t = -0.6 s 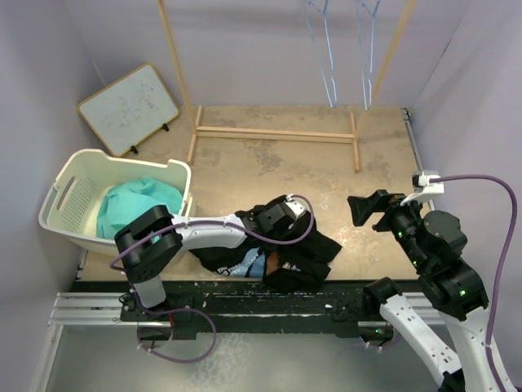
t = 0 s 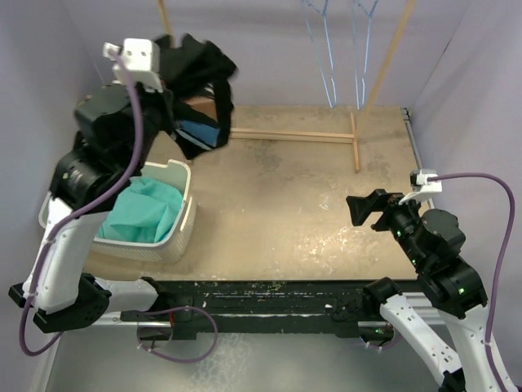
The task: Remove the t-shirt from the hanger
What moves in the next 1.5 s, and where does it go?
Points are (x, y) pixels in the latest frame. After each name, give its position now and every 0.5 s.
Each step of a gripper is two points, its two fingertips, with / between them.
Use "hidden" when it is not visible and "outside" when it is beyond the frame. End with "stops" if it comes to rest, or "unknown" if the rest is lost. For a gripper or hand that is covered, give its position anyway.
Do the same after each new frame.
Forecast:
black printed t-shirt: (194, 94) (137, 173) (142, 197) (147, 211)
robot's left gripper: (168, 90)/(168, 90) (113, 126)/(113, 126) (94, 157)/(130, 153) (147, 165)/(179, 165)

